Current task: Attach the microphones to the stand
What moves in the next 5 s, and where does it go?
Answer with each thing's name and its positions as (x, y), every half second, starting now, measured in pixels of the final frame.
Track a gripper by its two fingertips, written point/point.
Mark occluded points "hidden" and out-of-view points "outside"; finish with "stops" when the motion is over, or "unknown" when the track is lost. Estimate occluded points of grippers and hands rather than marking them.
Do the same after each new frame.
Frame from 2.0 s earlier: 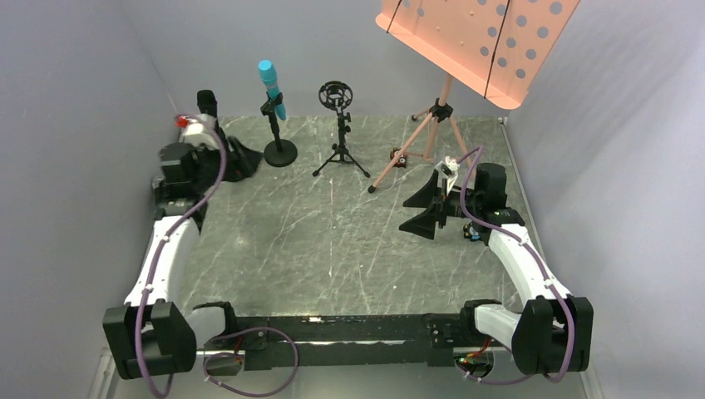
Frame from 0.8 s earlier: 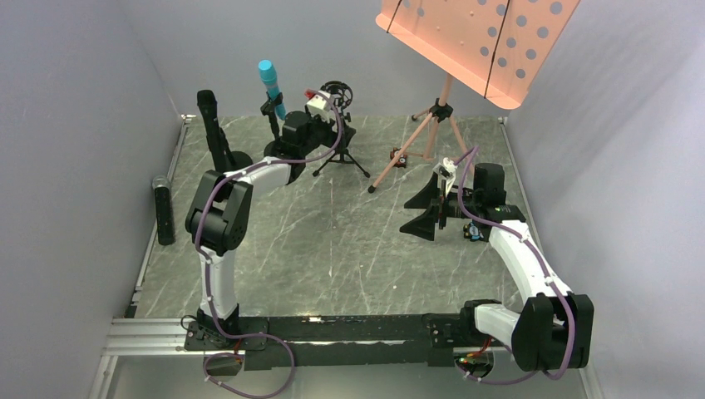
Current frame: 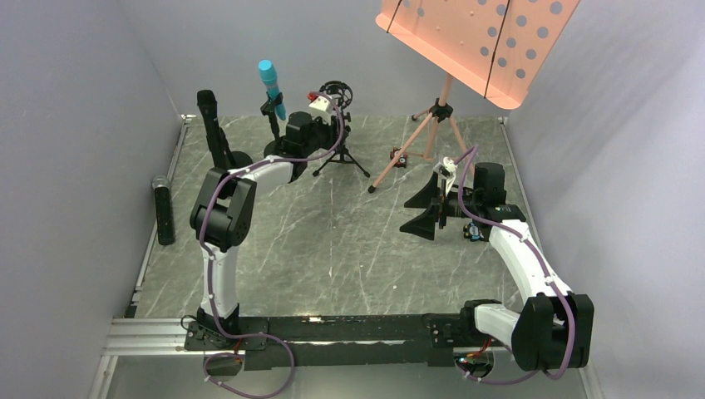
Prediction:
black tripod stand with shock mount: (340, 130) (330, 130) (323, 146) (360, 207) stops
robot's left gripper: (339, 130)/(348, 134) (334, 132)/(338, 134) (326, 152)/(330, 154) (364, 209)/(366, 212) (361, 200)/(375, 213) (333, 205)/(356, 227) (225, 200)/(258, 198) (171, 201)/(203, 191) (157, 216)/(186, 208) (150, 217)/(173, 209) (168, 225)/(182, 219)
robot's right gripper: (400, 227)/(404, 204) (401, 226)/(405, 203) (401, 226)/(405, 203) (405, 222)/(411, 199) (407, 221)/(413, 198) (407, 220)/(413, 198) (407, 221)/(413, 198) (407, 221)/(412, 199) (410, 219)/(415, 197) (413, 216)/(418, 195) (415, 215)/(419, 194)

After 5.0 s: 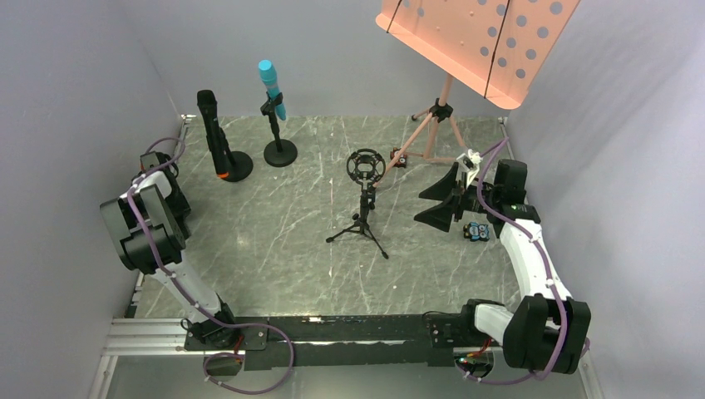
black microphone with silver head: hidden (183, 204) (187, 200) (186, 190) (223, 150) (316, 144) (357, 152) (386, 157) (386, 145) (376, 125) (361, 129)
robot's left gripper: (170, 224)/(183, 219) (186, 219)/(200, 214) (192, 218)/(202, 214) (185, 203)/(197, 198) (235, 157)/(246, 158) (340, 171)/(346, 181) (379, 178)/(383, 189) (385, 179)/(389, 189) (387, 174)/(391, 185) (303, 170)/(327, 192) (289, 198)/(314, 214)
robot's right gripper: (415, 215)/(419, 194) (416, 216)/(420, 194) (416, 218)/(419, 195) (416, 218)/(420, 195) (417, 221)/(421, 196) (417, 191)/(420, 157) (389, 169)/(383, 138) (385, 158)/(376, 134) (378, 150)/(374, 138) (362, 110)/(364, 96) (346, 123)/(351, 110)

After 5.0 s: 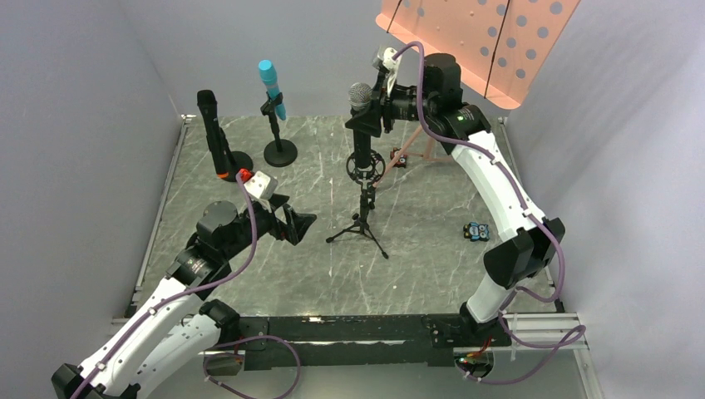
black tripod stand with shock mount: (361, 204) (361, 204) (362, 206) (364, 210) (364, 214) (365, 216) (365, 216) (365, 216) (362, 214) (355, 210) (339, 194)
black microphone with silver head: (361, 129) (363, 134) (369, 144) (374, 155) (373, 172) (373, 179) (373, 179) (373, 179) (370, 176) (363, 171) (342, 156)
robot's left gripper: (289, 197)/(315, 214) (289, 198)/(315, 214) (290, 198)/(316, 214) (294, 200)/(320, 215) (297, 199)/(322, 215) (303, 203)/(326, 219) (325, 212)/(344, 232) (345, 216)/(359, 243) (362, 207)/(371, 233) (372, 214)/(374, 220) (351, 201)/(353, 204)
robot's right gripper: (345, 123)/(350, 111) (347, 128)/(352, 115) (352, 139)/(355, 125) (359, 147)/(365, 136) (358, 169)/(364, 159) (357, 186)/(366, 164) (388, 187)/(395, 158) (405, 212)/(412, 187) stops

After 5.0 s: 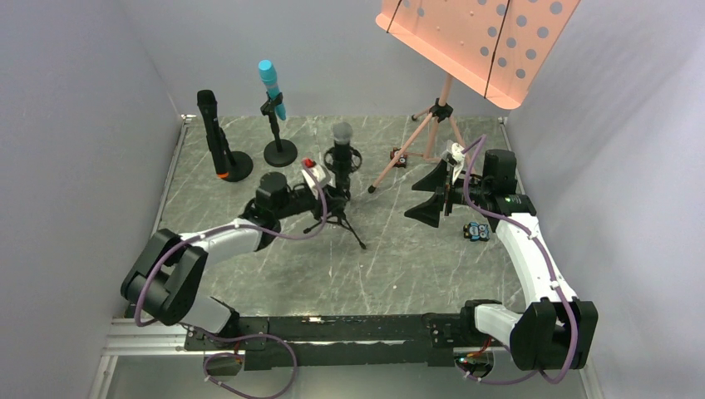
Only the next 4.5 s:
black tripod stand with shock mount: (339, 196) (329, 130) (333, 138) stops
black microphone with silver head: (343, 158) (326, 92) (330, 102) stops
robot's left gripper: (345, 195)/(347, 198) (335, 127)/(337, 129) (337, 134)/(340, 137) (323, 133)/(338, 149) (282, 146)/(307, 164) (234, 197)/(260, 201) (231, 209)/(260, 215) stops
robot's right gripper: (405, 212)/(412, 187) (405, 213)/(412, 188) (405, 213)/(412, 188) (405, 213)/(412, 188) (429, 200)/(443, 178) (476, 181)/(510, 180) (497, 179)/(534, 191) (488, 192)/(521, 205) stops

